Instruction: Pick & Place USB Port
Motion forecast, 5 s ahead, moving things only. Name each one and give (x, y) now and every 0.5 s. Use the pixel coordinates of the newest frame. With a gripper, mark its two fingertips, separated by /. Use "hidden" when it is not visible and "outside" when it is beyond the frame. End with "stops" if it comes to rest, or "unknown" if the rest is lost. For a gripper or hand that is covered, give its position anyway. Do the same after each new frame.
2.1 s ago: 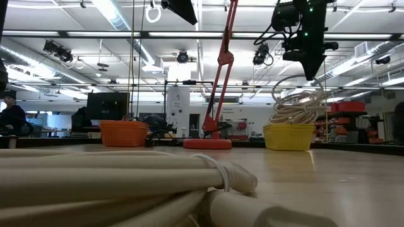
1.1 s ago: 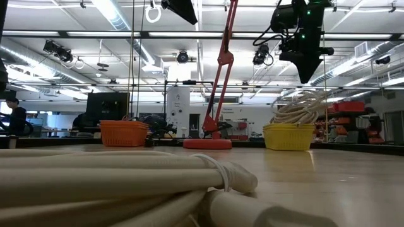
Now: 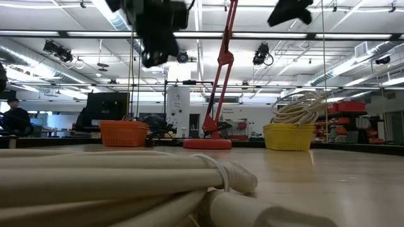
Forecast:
coiled white cable: (120, 189) (120, 189) (135, 188) (153, 187) (165, 168) (174, 110) (207, 23) (209, 18) (210, 16) (211, 15) (213, 15)
robot's left gripper: (175, 51)/(175, 46) (91, 93)/(89, 81) (32, 142)/(31, 116) (23, 181)/(30, 148) outside (145, 92)/(146, 90) (179, 15)/(180, 13) (188, 11)/(189, 10) (193, 5)/(194, 4) (191, 8)/(192, 7) (196, 9)/(197, 8)
robot's right gripper: (268, 24)/(269, 26) (294, 7)/(294, 10) (294, 10)/(294, 12) (294, 10)/(294, 12) (293, 10)/(294, 12) (292, 14)/(292, 16) (261, 4)/(261, 8) outside outside outside outside

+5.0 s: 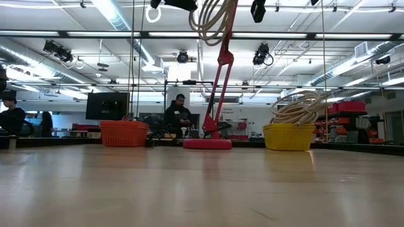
coiled white cable: (213, 15) (213, 19) (214, 17) (213, 20) (213, 20) (213, 15) (213, 16) (221, 21) (243, 31) (271, 47) (283, 61)
robot's right gripper: outside outside outside outside/(236, 2) outside/(237, 7) outside/(227, 2) outside (242, 10)/(242, 12) (254, 19)/(254, 20) (275, 30)/(275, 31) (296, 31)/(296, 32)

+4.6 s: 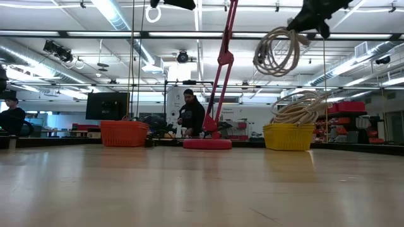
coiled white cable: (279, 52) (284, 64) (290, 77) (295, 90) (294, 93) (293, 96) (292, 100) (293, 105) stops
robot's right gripper: (286, 30)/(286, 31) (297, 30)/(297, 32) (304, 45)/(304, 46) (307, 67)/(308, 68) (306, 69)/(307, 70) (306, 72)/(306, 74) (303, 77)/(304, 79) (305, 88)/(305, 90) (304, 85)/(307, 92) (306, 80)/(308, 86) (309, 82)/(313, 89)

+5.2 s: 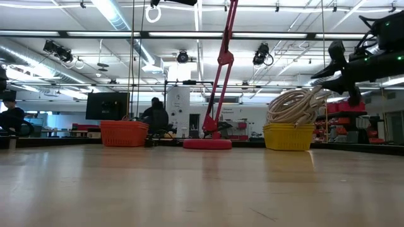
robot's left gripper: (195, 3)/(196, 1) (194, 4)/(195, 3) outside outside outside (147, 8)/(148, 5) (151, 48)/(151, 45) (135, 81)/(135, 78) (129, 94)/(129, 93) (124, 103)/(124, 101) (120, 53)/(120, 51)
robot's right gripper: (311, 79)/(314, 86) (310, 56)/(313, 63) outside outside outside (258, 5)/(256, 11) (263, 56)/(263, 62) (274, 86)/(275, 91) (287, 108)/(288, 113) (299, 112)/(299, 119) (305, 39)/(302, 47)

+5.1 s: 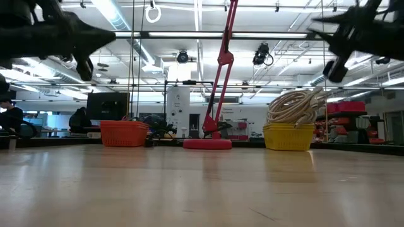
robot's left gripper: (116, 39)/(116, 37) (103, 12)/(102, 9) (107, 20)/(106, 18) stops
robot's right gripper: (310, 23)/(307, 31) outside outside stops

